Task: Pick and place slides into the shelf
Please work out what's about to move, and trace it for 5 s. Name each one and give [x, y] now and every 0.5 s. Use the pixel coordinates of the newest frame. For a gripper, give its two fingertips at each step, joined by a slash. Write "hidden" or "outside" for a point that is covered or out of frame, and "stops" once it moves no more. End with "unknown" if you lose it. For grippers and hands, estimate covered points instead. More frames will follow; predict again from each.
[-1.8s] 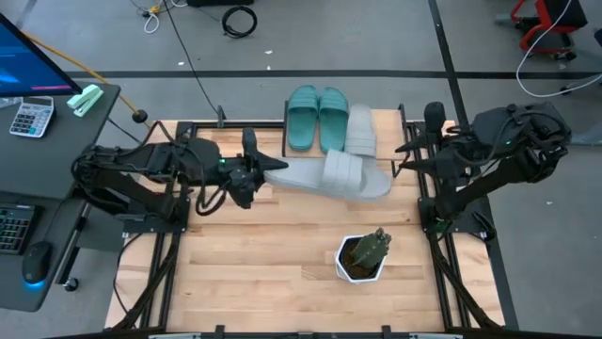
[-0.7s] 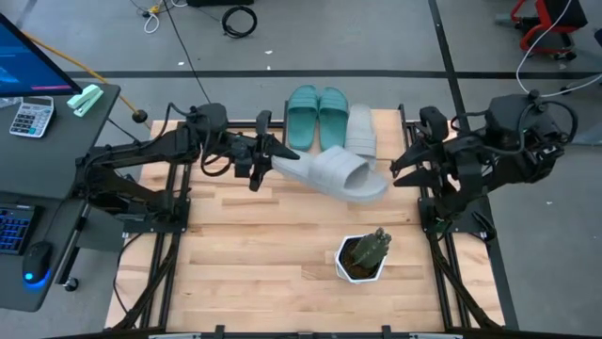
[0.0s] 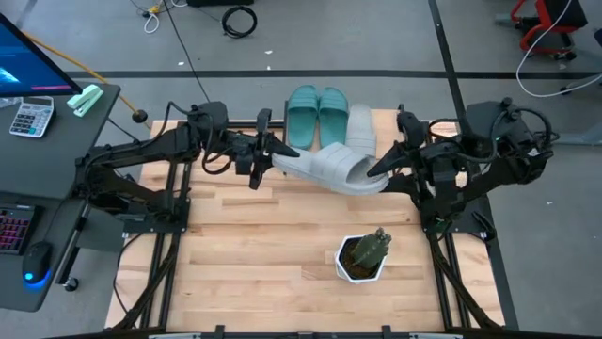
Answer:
light grey slide sandal: [332, 169] [333, 168] [338, 132] [365, 122] [392, 111] [404, 114] [403, 124] [398, 133] stops
robot's left gripper: [299, 156]/[298, 161] [299, 159]/[298, 164] [301, 133]/[299, 153] [298, 137]/[294, 157] [295, 152]/[291, 168] [293, 164]/[289, 181] [293, 172]/[289, 188] [293, 180]/[289, 196] stops
robot's right gripper: [374, 190]/[370, 175] [363, 185]/[362, 182] [361, 138]/[361, 135] [375, 101]/[375, 98] [389, 116]/[389, 114] [394, 130]/[393, 127] [401, 141]/[402, 139] [399, 150]/[399, 148] [393, 152]/[393, 150] stops

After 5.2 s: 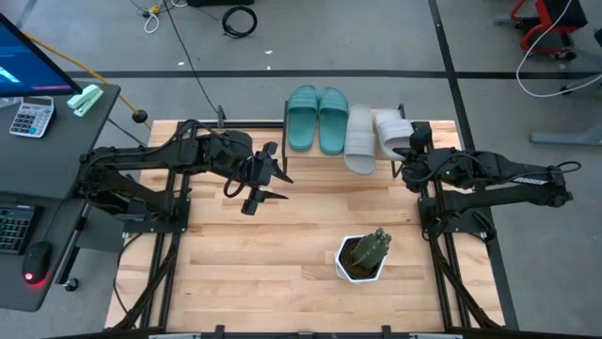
robot's right gripper: [394, 152]/[394, 150] [392, 153]/[392, 151] [394, 158]/[394, 154] [394, 165]/[394, 157] [393, 171]/[394, 161] [396, 162]/[396, 158] [396, 155]/[396, 152] [395, 152]/[395, 150] [395, 149]/[396, 146] [392, 161]/[392, 156] [393, 171]/[392, 161]

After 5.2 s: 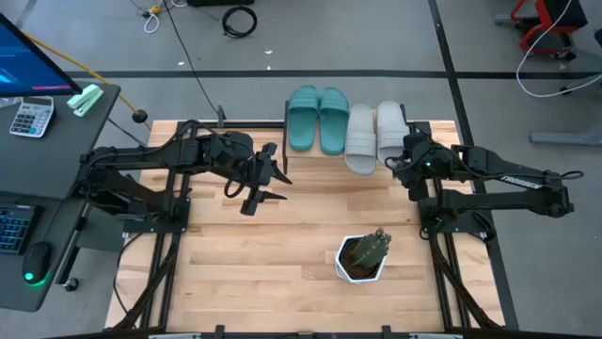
robot's left gripper: [291, 184]/[287, 198] [291, 184]/[287, 198] [291, 186]/[286, 200] [291, 186]/[286, 201] [290, 186]/[286, 201] [290, 186]/[285, 201] [289, 187]/[284, 202] [289, 191]/[284, 205] [288, 197]/[282, 212] stops
robot's right gripper: [394, 172]/[393, 160] [397, 178]/[395, 164] [396, 181]/[394, 167] [393, 179]/[391, 167] [390, 180]/[389, 171] [387, 182]/[385, 168] [406, 140]/[409, 133] [413, 137]/[413, 137] [406, 139]/[406, 139] [404, 141]/[404, 141] [400, 145]/[400, 145]

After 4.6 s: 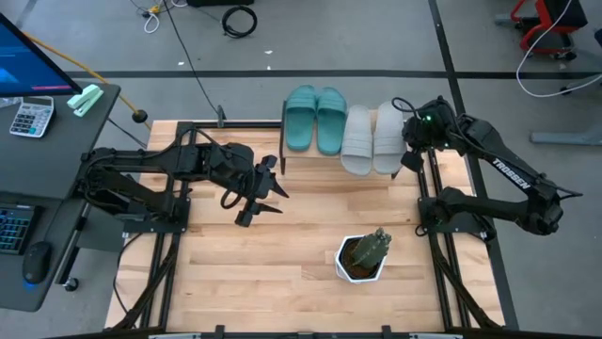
robot's right gripper: [403, 141]/[403, 141] [399, 146]/[399, 146] [405, 150]/[406, 148] [404, 156]/[404, 151] [396, 163]/[395, 152] [390, 162]/[387, 151] [390, 166]/[388, 156] [386, 158]/[386, 150] [387, 153]/[387, 152] [390, 148]/[390, 148] [386, 156]/[386, 155]

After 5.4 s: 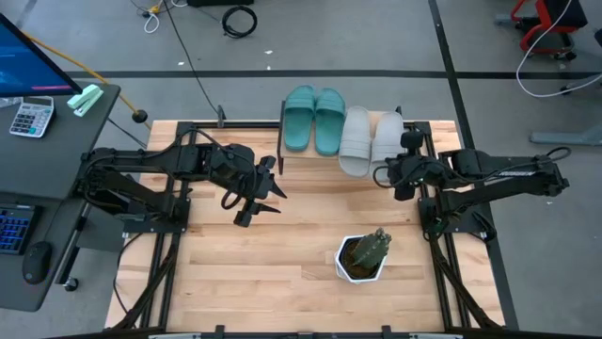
robot's left gripper: [286, 198]/[280, 212] [286, 198]/[280, 212] [286, 198]/[280, 211] [286, 198]/[280, 211] [286, 198]/[280, 212] [286, 198]/[280, 212] [286, 198]/[280, 212] [286, 198]/[280, 212] [285, 198]/[280, 212] [286, 198]/[280, 212] [297, 198]/[293, 211]
robot's right gripper: [386, 160]/[386, 160] [390, 158]/[390, 158] [387, 161]/[387, 161] [388, 159]/[388, 158] [385, 159]/[386, 152] [403, 134]/[406, 129] [415, 133]/[415, 133] [401, 145]/[401, 145] [399, 144]/[399, 144] [404, 141]/[406, 139] [397, 139]/[398, 137]

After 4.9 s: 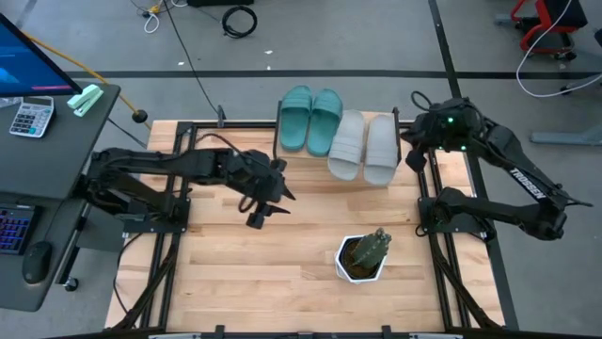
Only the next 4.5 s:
robot's left gripper: [294, 200]/[289, 212] [301, 191]/[299, 199] [304, 195]/[304, 196] [310, 179]/[310, 180] [275, 170]/[275, 170] [252, 177]/[252, 178] [245, 178]/[245, 178] [236, 175]/[236, 175] [228, 172]/[228, 173] [230, 178]/[230, 179]
robot's right gripper: [400, 136]/[401, 134] [399, 158]/[399, 157] [419, 169]/[419, 169] [431, 174]/[431, 174] [420, 180]/[420, 180] [417, 185]/[417, 185] [427, 183]/[427, 183] stops

